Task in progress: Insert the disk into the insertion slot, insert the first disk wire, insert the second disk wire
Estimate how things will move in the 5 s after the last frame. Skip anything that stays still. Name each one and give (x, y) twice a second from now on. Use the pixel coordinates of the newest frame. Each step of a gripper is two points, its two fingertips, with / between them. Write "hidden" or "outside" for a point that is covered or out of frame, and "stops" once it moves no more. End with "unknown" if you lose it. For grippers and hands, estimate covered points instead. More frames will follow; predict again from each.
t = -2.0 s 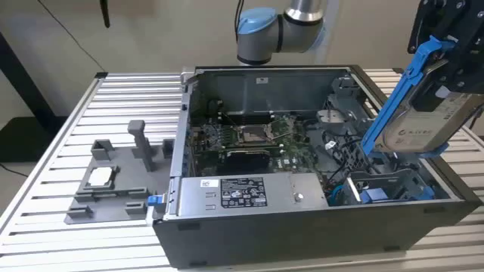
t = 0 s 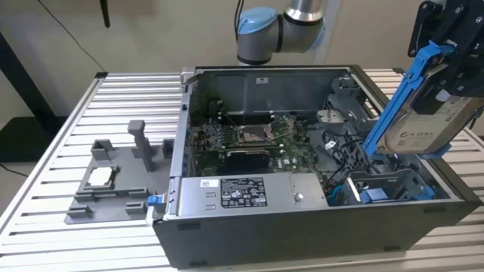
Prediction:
hard disk in blue caddy: (433, 108) (433, 110) (431, 115) (429, 119) (427, 123) (425, 127) (421, 131) (419, 135) (416, 138) (414, 141) (413, 143)
gripper: (410, 102)/(421, 113) (409, 105)/(420, 116) (408, 109)/(419, 121) (406, 114)/(416, 126) (404, 117)/(415, 129) (402, 119)/(413, 131) (399, 124)/(409, 136) (397, 128)/(407, 140) (394, 132)/(404, 144) (392, 135)/(401, 148) (391, 137)/(401, 150)

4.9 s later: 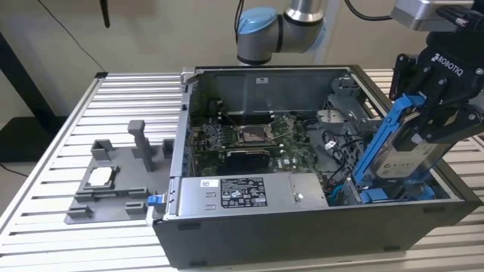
hard disk in blue caddy: (413, 143) (412, 143) (411, 145) (410, 147) (408, 150) (406, 154) (404, 158) (401, 162) (394, 173) (379, 196) (377, 200)
gripper: (391, 137)/(401, 149) (390, 138)/(400, 150) (389, 138)/(398, 150) (389, 140)/(398, 152) (388, 143)/(397, 155) (385, 147)/(394, 159) (382, 151)/(391, 163) (380, 155)/(388, 167) (378, 157)/(386, 169) (377, 158)/(385, 172) (376, 154)/(389, 173)

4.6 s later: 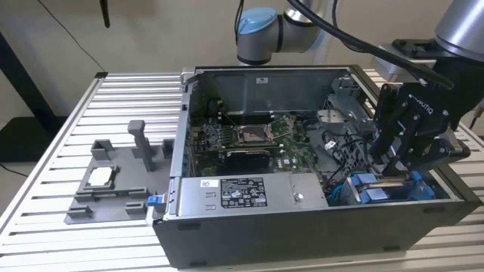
gripper: (376, 157)/(386, 173) (377, 153)/(389, 172) (380, 148)/(393, 167) (381, 146)/(394, 165) (385, 143)/(399, 162) (393, 141)/(407, 160) (401, 138)/(415, 157) (405, 137)/(420, 155) (404, 134)/(421, 153) stops

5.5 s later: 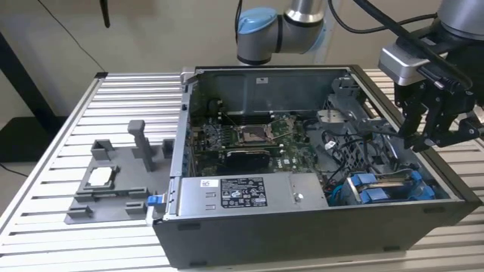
gripper: (405, 136)/(418, 149) (406, 137)/(417, 148) (409, 140)/(413, 145) (409, 140)/(413, 145) (409, 144)/(414, 148) (409, 146)/(413, 150) (407, 149)/(411, 153) (405, 152)/(409, 157) (405, 155)/(408, 160) (402, 157)/(406, 162) (401, 158)/(404, 163)

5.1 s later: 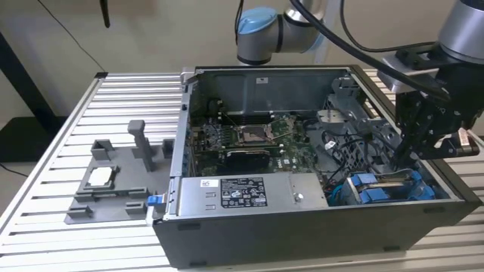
gripper: (401, 158)/(404, 163) (401, 160)/(404, 165) (401, 161)/(404, 166) (401, 161)/(404, 166) (402, 162)/(405, 167) (402, 164)/(405, 169) (400, 166)/(403, 171) stops

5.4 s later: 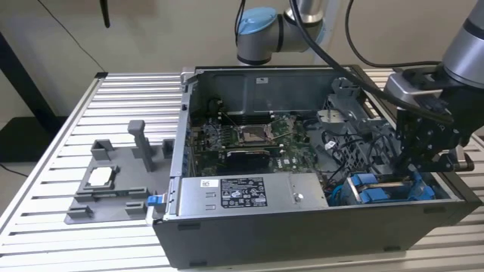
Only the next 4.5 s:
gripper: (399, 169)/(402, 174) (399, 169)/(402, 174) (398, 170)/(401, 175) (397, 171)/(400, 176) (397, 171)/(400, 176) (397, 168)/(403, 176) (400, 164)/(405, 173) (401, 163)/(406, 171) (401, 162)/(407, 170) (405, 157)/(410, 166)

